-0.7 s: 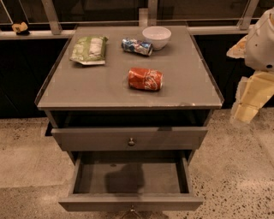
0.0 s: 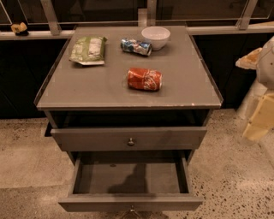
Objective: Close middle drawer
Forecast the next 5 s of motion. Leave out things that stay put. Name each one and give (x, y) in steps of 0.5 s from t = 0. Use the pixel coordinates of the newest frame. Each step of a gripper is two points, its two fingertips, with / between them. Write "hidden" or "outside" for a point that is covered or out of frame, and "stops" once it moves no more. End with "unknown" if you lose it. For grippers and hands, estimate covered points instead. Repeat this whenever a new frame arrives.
robot gripper: (236, 64)/(246, 140) (240, 94)/(243, 175) (245, 124)/(240, 209) (239, 144)/(228, 217) (236, 148)/(224, 217) (235, 151)/(223, 217) (232, 160)/(222, 217) (227, 172)/(218, 217) (225, 177)/(216, 217) (221, 179)/(212, 217) (213, 188)/(206, 217)

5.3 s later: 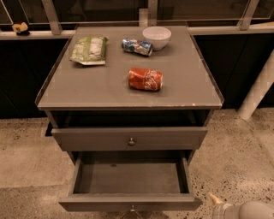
gray wooden drawer with knob: (131, 181) (131, 181) (131, 181) (131, 181) (131, 181) (131, 179) (131, 173) (131, 166) (131, 163) (132, 161) (132, 154)
robot gripper: (209, 194)/(203, 217) (205, 199)/(200, 217) (204, 203)/(198, 217) (202, 208)/(197, 217) (199, 212)/(194, 217) (191, 203)/(187, 217) (185, 193)/(180, 217) (179, 188)/(176, 217) (177, 184)/(174, 217) (176, 182)/(173, 217) (172, 177)/(169, 215)

